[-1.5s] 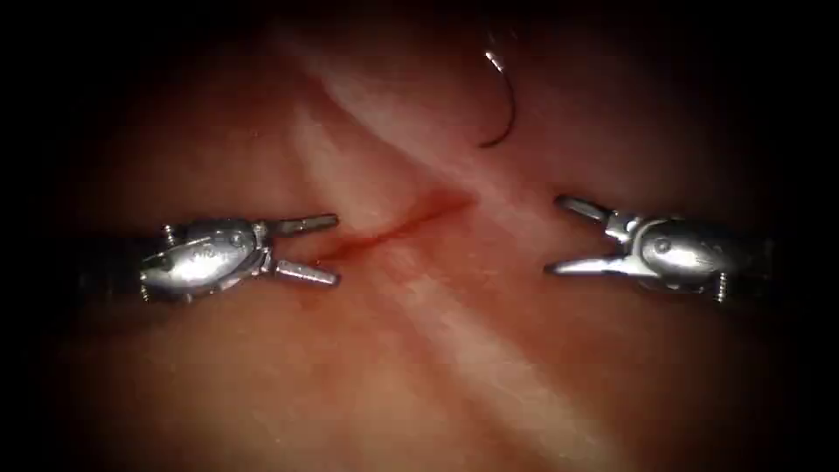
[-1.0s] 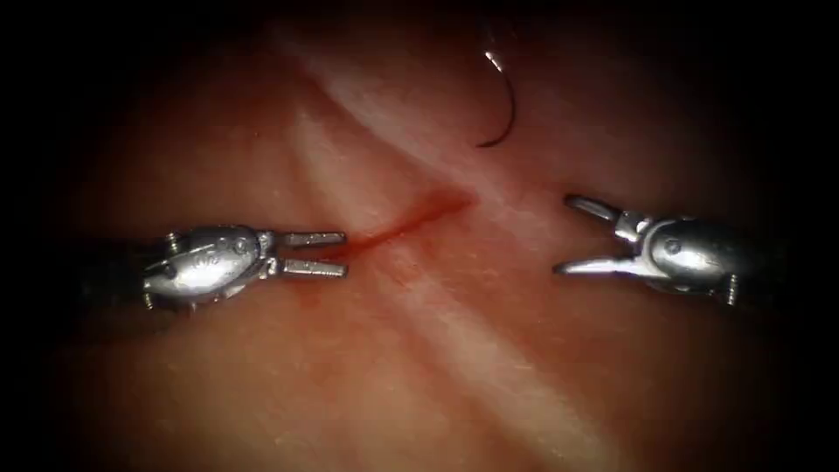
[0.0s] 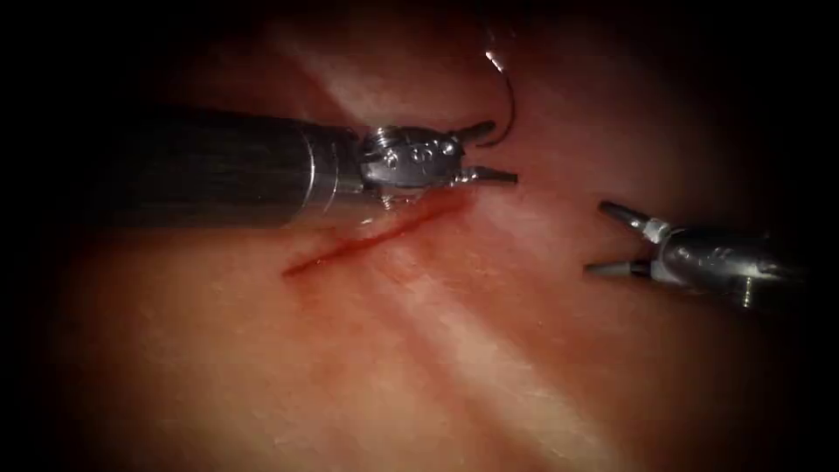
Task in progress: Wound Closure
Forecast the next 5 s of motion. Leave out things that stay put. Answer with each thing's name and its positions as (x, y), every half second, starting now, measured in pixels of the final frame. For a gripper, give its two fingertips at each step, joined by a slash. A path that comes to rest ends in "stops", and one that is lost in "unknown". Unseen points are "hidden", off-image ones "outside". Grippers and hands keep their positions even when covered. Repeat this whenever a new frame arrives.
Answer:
curved suture needle: (503, 102) (506, 108) (508, 113) (510, 118) (477, 133) (460, 175) (460, 190) (465, 191) (468, 191) (467, 191) (464, 199)
left gripper: (494, 126)/(516, 178) (495, 134)/(510, 171) (496, 142)/(504, 164) (497, 149)/(498, 157) (455, 173)/(457, 184) (429, 218)/(432, 233) (423, 230)/(425, 246) (426, 231)/(429, 246) (429, 231)/(432, 246) (428, 229)/(432, 244) (427, 221)/(435, 246)
right gripper: (600, 206)/(583, 270) (596, 205)/(579, 269) (591, 204)/(575, 268) (586, 203)/(570, 267) (579, 182)/(565, 240) (557, 131)/(552, 182) (531, 120)/(534, 168) (507, 122)/(511, 169) (483, 131)/(487, 177) (467, 144)/(469, 175) (463, 160)/(464, 179)

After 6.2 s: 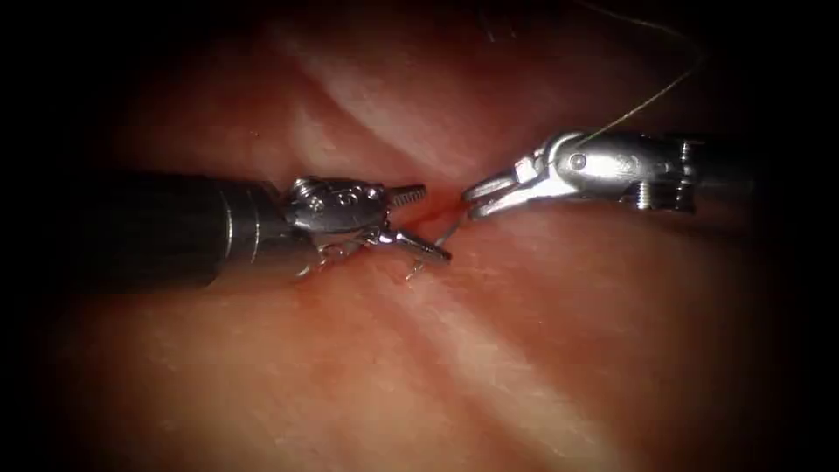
curved suture needle: (452, 229) (449, 236) (447, 239) (448, 233) (445, 220) (480, 257) (507, 286) (509, 283) (510, 282) (509, 276) (496, 269)
left gripper: (425, 191)/(450, 258) (442, 208)/(458, 262) (456, 229)/(461, 258) (457, 235)/(459, 245) (458, 221)/(459, 231) (455, 194)/(459, 208) (448, 176)/(456, 194) (452, 209)/(469, 257) (469, 245)/(483, 318) (490, 271)/(492, 310) (481, 276)/(480, 288)
right gripper: (463, 197)/(469, 214) (462, 204)/(471, 221) (461, 210)/(472, 228) (465, 212)/(478, 238) (477, 156)/(482, 214) (486, 121)/(474, 192) (508, 112)/(487, 178) (520, 96)/(497, 161) (521, 89)/(499, 155) stops

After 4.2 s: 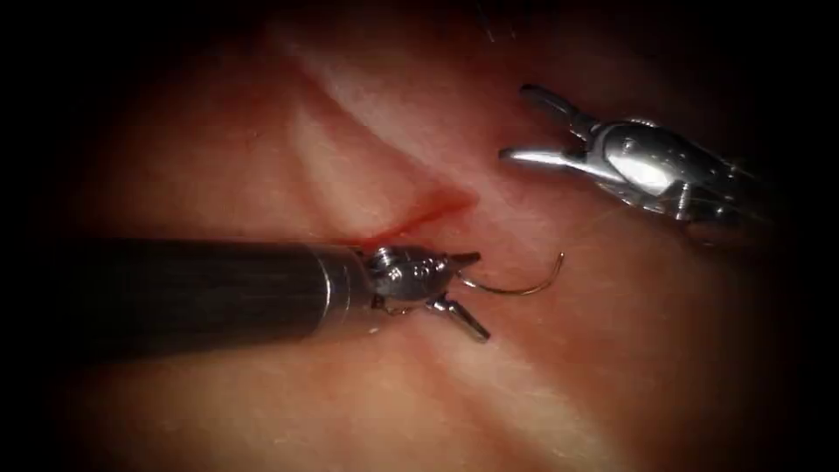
curved suture needle: (510, 282) (509, 273) (488, 266) (459, 222) (437, 178) (456, 193) (463, 194) (454, 198) (445, 203) (440, 216) (441, 230)
left gripper: (478, 257)/(488, 338) (497, 281)/(496, 291) (471, 273)/(470, 286) (440, 229)/(442, 244) (418, 186)/(422, 201) (439, 199)/(442, 214) (443, 199)/(447, 214) (438, 185)/(446, 230) (432, 171)/(445, 245) (438, 181)/(448, 250) (445, 209)/(449, 248)
right gripper: (520, 89)/(498, 155) (519, 90)/(497, 156) (530, 90)/(508, 152) (543, 122)/(518, 182) (543, 147)/(518, 208) (493, 136)/(463, 193) (482, 169)/(475, 185) (473, 166)/(468, 184) (464, 164)/(461, 184) (455, 178)/(457, 198) (454, 195)/(460, 213)

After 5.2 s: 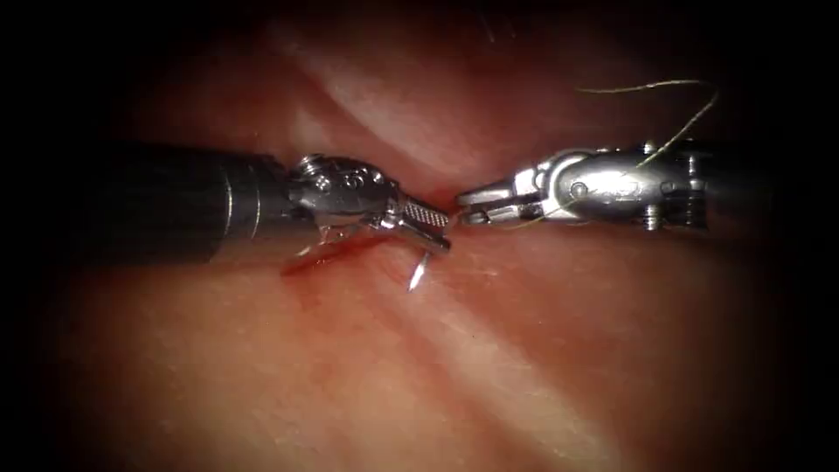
curved suture needle: (443, 233) (440, 228) (440, 229) (441, 228) (442, 217) (444, 213) (447, 209) (451, 206) (456, 200) (463, 190) (456, 176)
left gripper: (447, 220)/(448, 246) (452, 221)/(455, 253) (453, 232)/(453, 243) (453, 232)/(452, 244) (456, 222)/(456, 234) (460, 218)/(459, 229) (465, 214)/(463, 224) (470, 211)/(470, 222) (465, 195)/(474, 228) (423, 201)/(447, 271) (363, 254)/(383, 330)
right gripper: (456, 199)/(463, 218) (454, 192)/(461, 211) (451, 197)/(460, 217) (454, 189)/(460, 221) (465, 148)/(466, 226) (469, 139)/(462, 215) (474, 130)/(458, 204) (461, 137)/(450, 188) (453, 151)/(448, 171) (458, 143)/(453, 166) (446, 136)/(444, 159)

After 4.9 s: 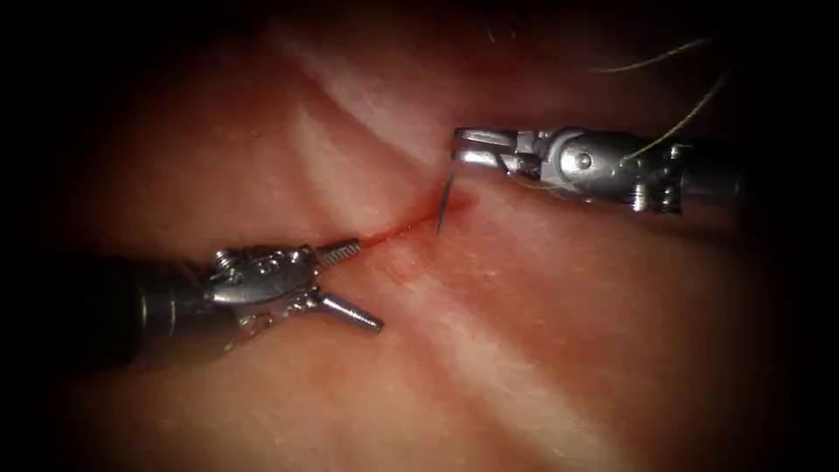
curved suture needle: (463, 174) (430, 181) (409, 181) (389, 174) (375, 170) (363, 169) (347, 169) (344, 174) stops
left gripper: (361, 245)/(381, 326) (371, 290)/(389, 345) (372, 292)/(387, 332) (372, 296)/(385, 325) (370, 298)/(379, 322) (369, 299)/(377, 319) (368, 300)/(375, 315) stops
right gripper: (455, 134)/(452, 156) (410, 147)/(410, 169) (388, 148)/(388, 169) (370, 143)/(371, 165) (354, 138)/(354, 160) (343, 140)/(343, 161) (328, 144)/(328, 164) (325, 152)/(325, 170) stops

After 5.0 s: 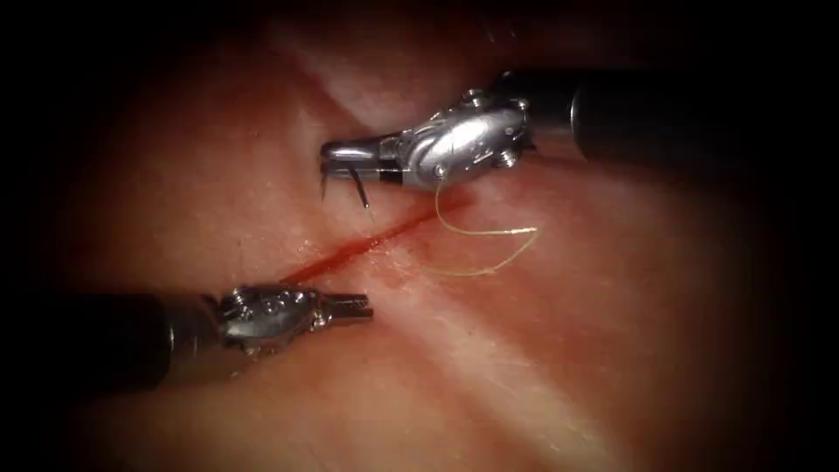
curved suture needle: (338, 174) (332, 185) (329, 204) (332, 197) (332, 201) (330, 210) (328, 215) (326, 216) (328, 218) stops
right gripper: (321, 151)/(321, 170) (315, 163)/(315, 182) (308, 183)/(308, 203) (313, 174)/(313, 194) (313, 179)/(313, 199) (311, 189)/(312, 211) (308, 196)/(310, 219) (303, 196)/(307, 222) (307, 197)/(310, 223) (312, 199)/(315, 222) (315, 201)/(318, 221)

